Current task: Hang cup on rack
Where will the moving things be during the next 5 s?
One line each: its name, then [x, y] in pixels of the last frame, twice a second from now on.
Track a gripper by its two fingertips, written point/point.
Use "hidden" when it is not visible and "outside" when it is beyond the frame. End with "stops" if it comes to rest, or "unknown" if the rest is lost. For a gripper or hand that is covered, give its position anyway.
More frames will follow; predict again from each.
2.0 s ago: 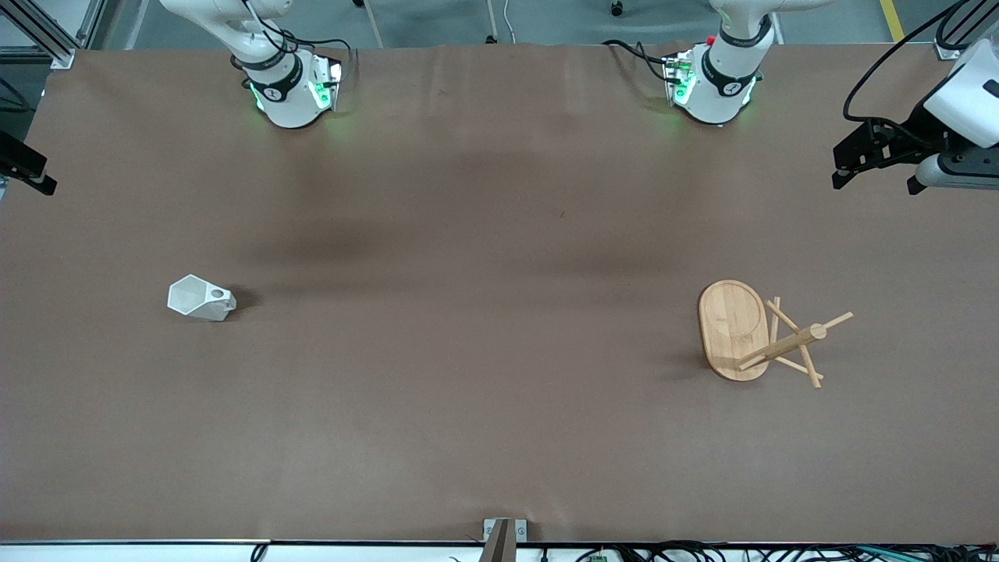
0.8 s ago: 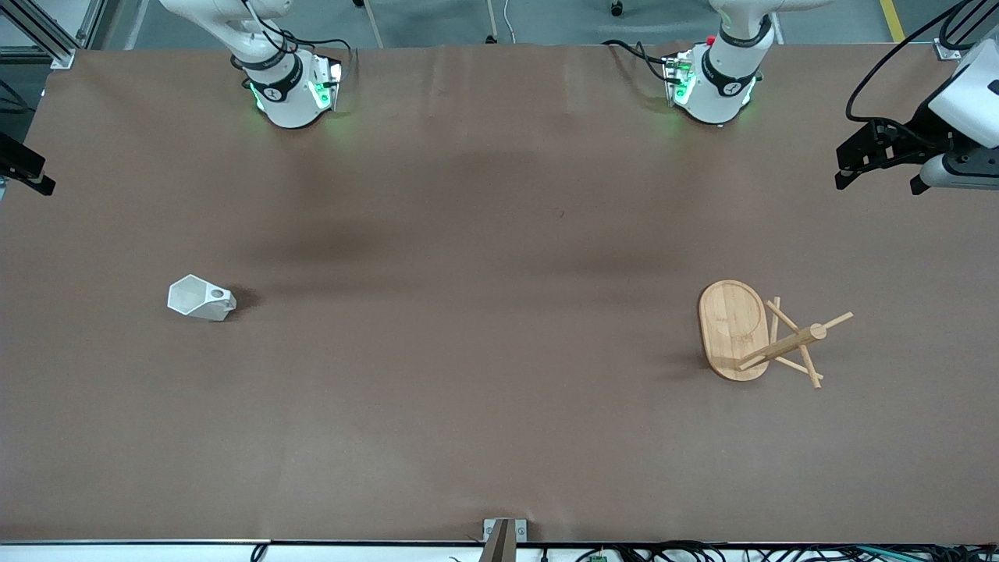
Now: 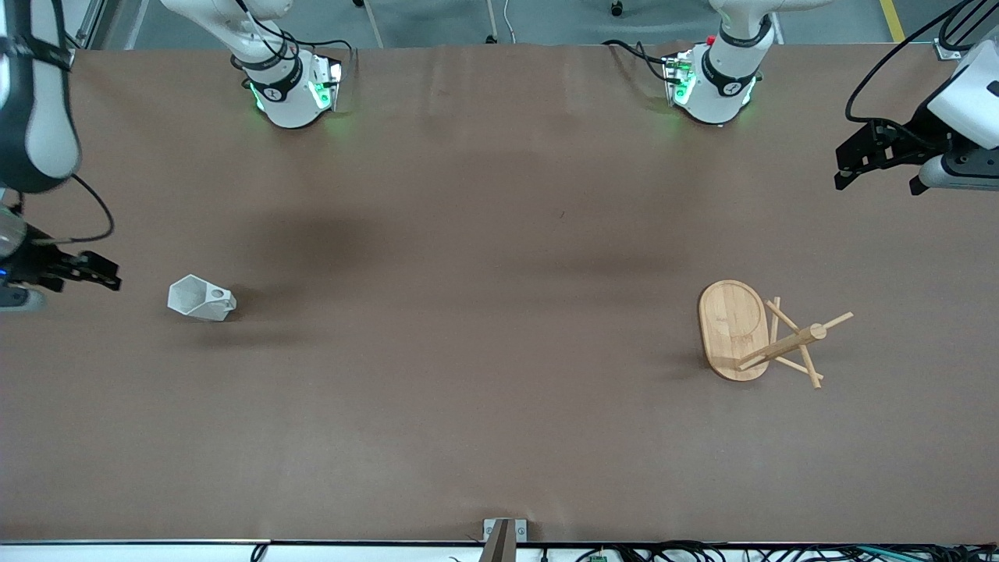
white faceted cup: [200, 298] [200, 298] [200, 298] [203, 298] [204, 291] [250, 275] [302, 257] [348, 233] [392, 208] [428, 186] [441, 165]
robot's left gripper: [840, 185]/[909, 189] [840, 185]/[909, 190] [840, 185]/[909, 190] [840, 185]/[909, 190] [840, 185]/[909, 190] [829, 184]/[898, 191] [699, 175]/[761, 198] [578, 150]/[628, 188] [510, 129]/[549, 175] [474, 94]/[508, 141] [461, 100]/[494, 143]
robot's right gripper: [59, 284]/[112, 283] [122, 302]/[165, 300] [157, 301]/[193, 295] [176, 302]/[188, 299] [181, 299]/[183, 299] [232, 276]/[233, 276] [286, 268]/[286, 267] [343, 251]/[344, 250] [384, 225]/[384, 224] [418, 204]/[418, 203] [434, 180]/[434, 179]

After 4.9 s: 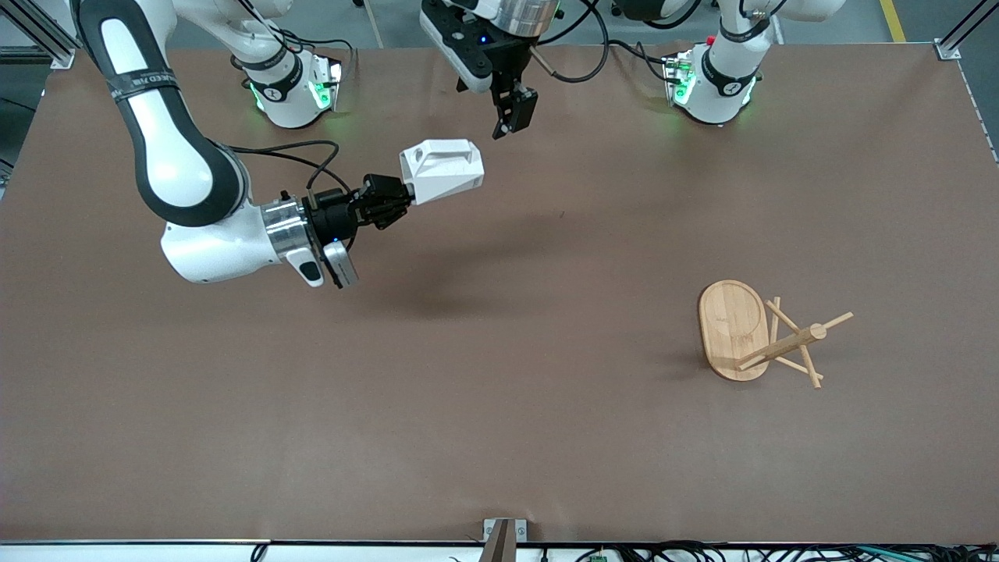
white faceted cup: [440, 170] [445, 151] [448, 147] [449, 148] [462, 167] [479, 195] [499, 224] [551, 265] [599, 290] [637, 287] [675, 284]
robot's left gripper: [463, 92]/[496, 136] [453, 114]/[484, 157] [451, 123]/[481, 166] [454, 130]/[475, 165] [458, 138]/[480, 172] [477, 166]/[503, 200] [502, 197]/[532, 231] [550, 239]/[589, 268] [589, 261]/[631, 284] [637, 254]/[679, 268] [670, 251]/[709, 261]
robot's right gripper: [432, 188]/[432, 187] [440, 167]/[439, 166] [448, 161]/[447, 160] [448, 164]/[448, 163] [447, 168]/[446, 150] [412, 202]/[419, 176] [323, 266]/[343, 246] [160, 286]/[191, 272] [33, 248]/[92, 238] outside/[19, 180] outside/[28, 176]

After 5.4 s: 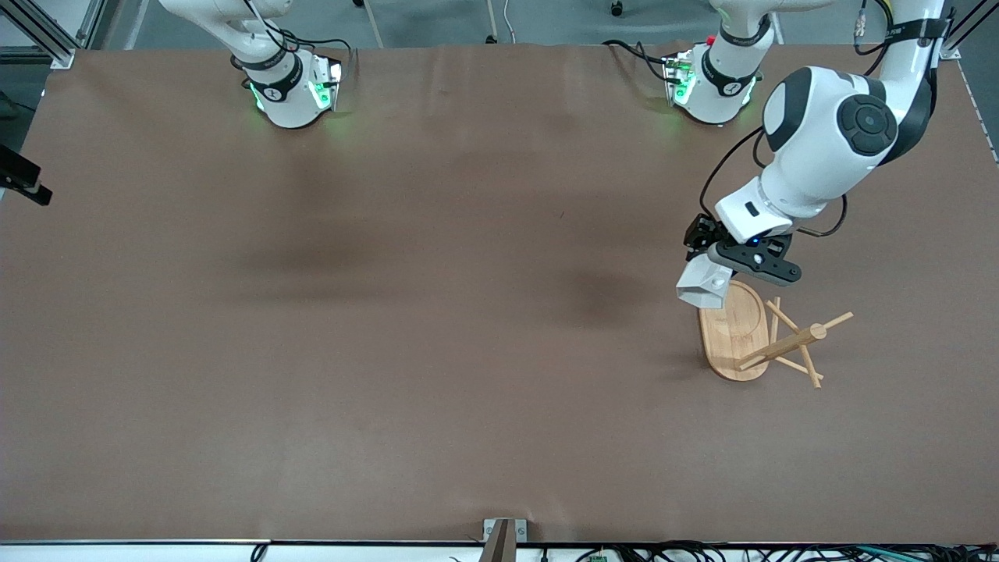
white faceted cup: [704, 281] [721, 286] [733, 299] [744, 309] [753, 318] [762, 327] [765, 333] stops
robot's left gripper: [691, 258]/[728, 272] [709, 262]/[745, 277] [719, 273]/[756, 288] [726, 284]/[763, 301] [742, 293]/[780, 309] [748, 300]/[786, 316] [757, 297]/[808, 315] [784, 246]/[841, 262] [833, 209]/[901, 221] [834, 201]/[904, 208] [840, 195]/[910, 200]
robot's right gripper: outside/[45, 198] [4, 208]/[69, 207] [17, 208]/[81, 208] [11, 210]/[76, 211] [9, 211]/[74, 212] [9, 211]/[74, 212] [9, 211]/[74, 212] [10, 211]/[75, 212] [8, 211]/[73, 212] outside/[62, 210] outside/[66, 206]

